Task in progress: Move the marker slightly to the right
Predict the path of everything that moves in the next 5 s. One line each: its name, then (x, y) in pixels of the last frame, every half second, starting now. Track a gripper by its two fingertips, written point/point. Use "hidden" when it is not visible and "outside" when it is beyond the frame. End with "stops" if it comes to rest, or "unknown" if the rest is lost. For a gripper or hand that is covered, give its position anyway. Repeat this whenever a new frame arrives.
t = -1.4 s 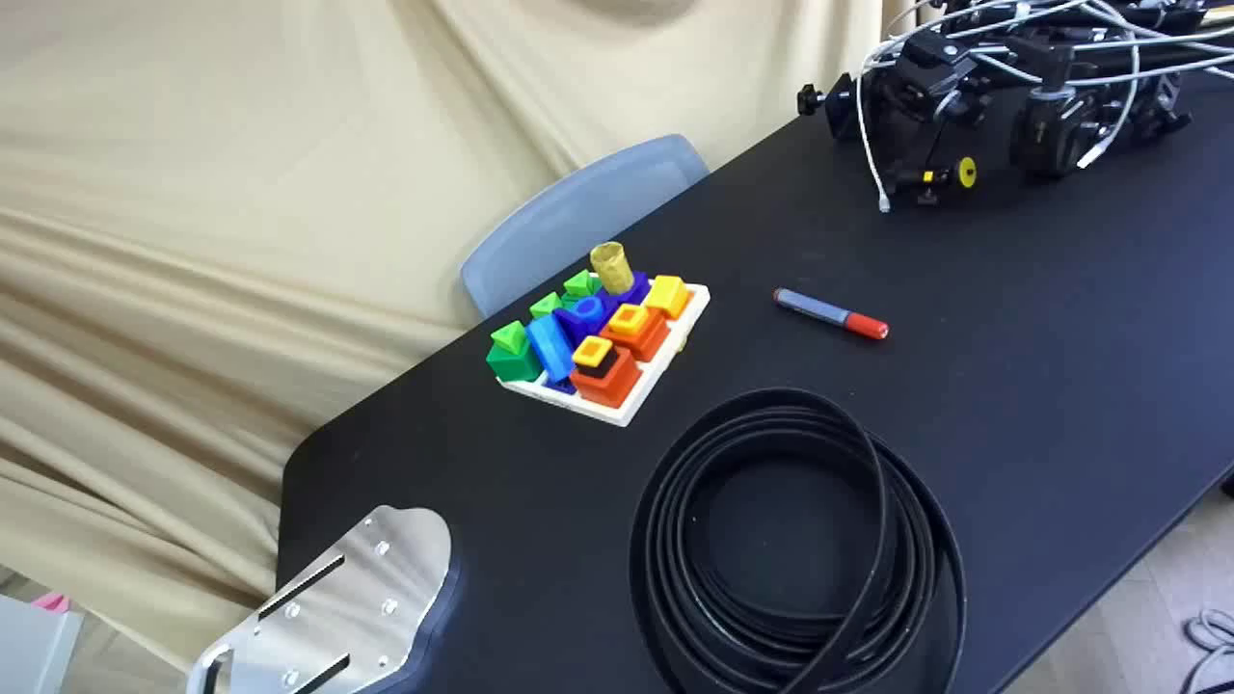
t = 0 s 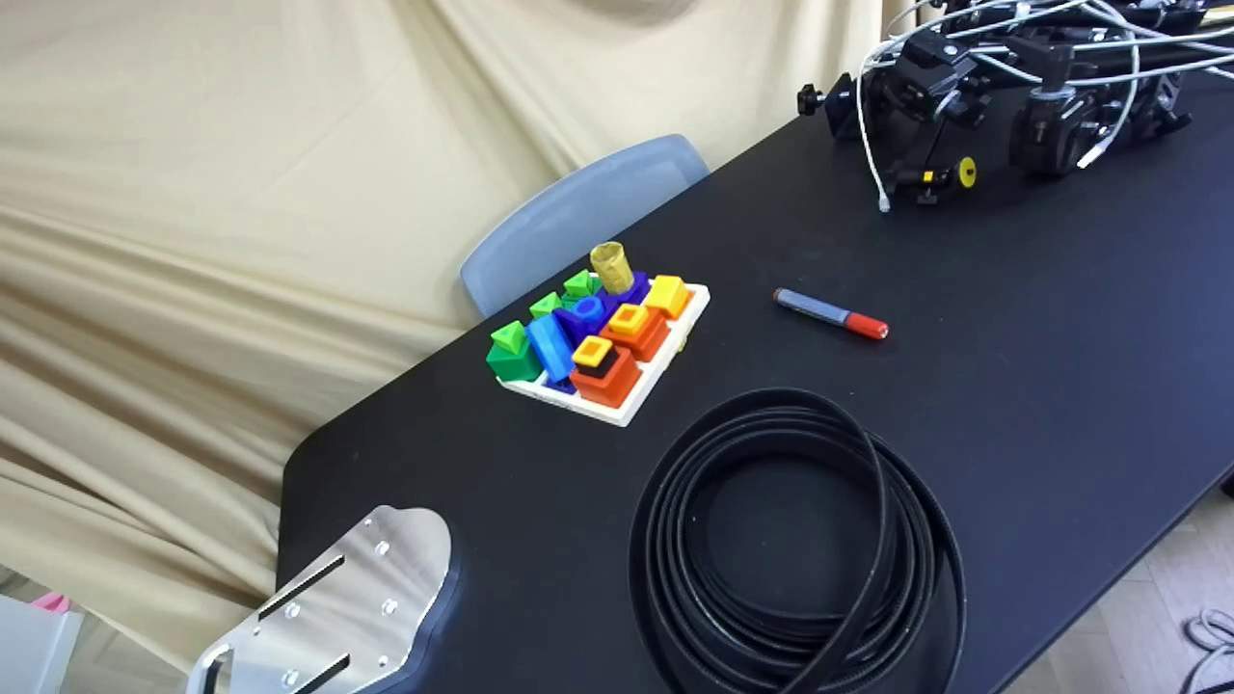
grey marker with red cap: (831, 312) (831, 312) (831, 312) (831, 312) (831, 312) (831, 312) (833, 308) (839, 290) (846, 273) (889, 251) (943, 237)
black robot gripper: outside (1054, 174)/(1137, 119) (904, 274)/(985, 204) (901, 284)/(975, 214) (873, 296)/(933, 230) (829, 315)/(880, 261) (806, 319)/(848, 284) (815, 298)/(845, 272) (824, 278)/(842, 259) (865, 255)/(879, 240) (916, 241)/(929, 226)

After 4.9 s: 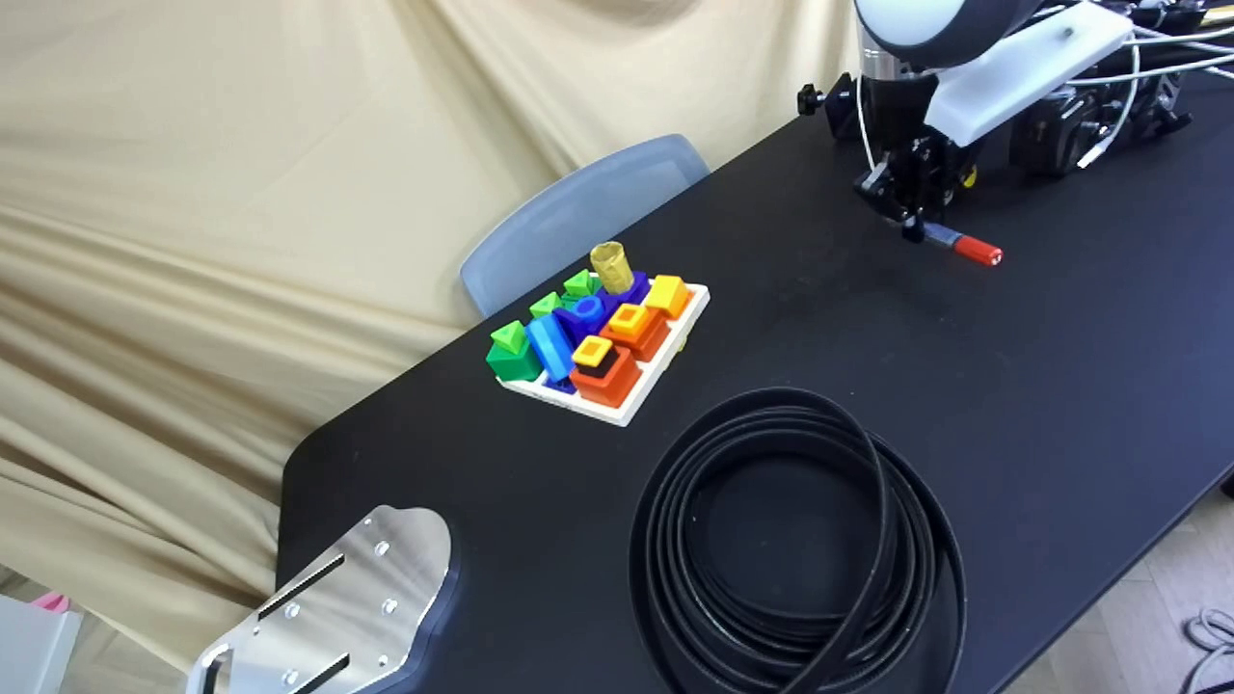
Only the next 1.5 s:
grey marker with red cap: (939, 233) (953, 249) (961, 264) (962, 270)
black robot gripper: (912, 237)/(925, 222) (926, 253)/(940, 237) (930, 265)/(958, 247) (914, 268)/(976, 233)

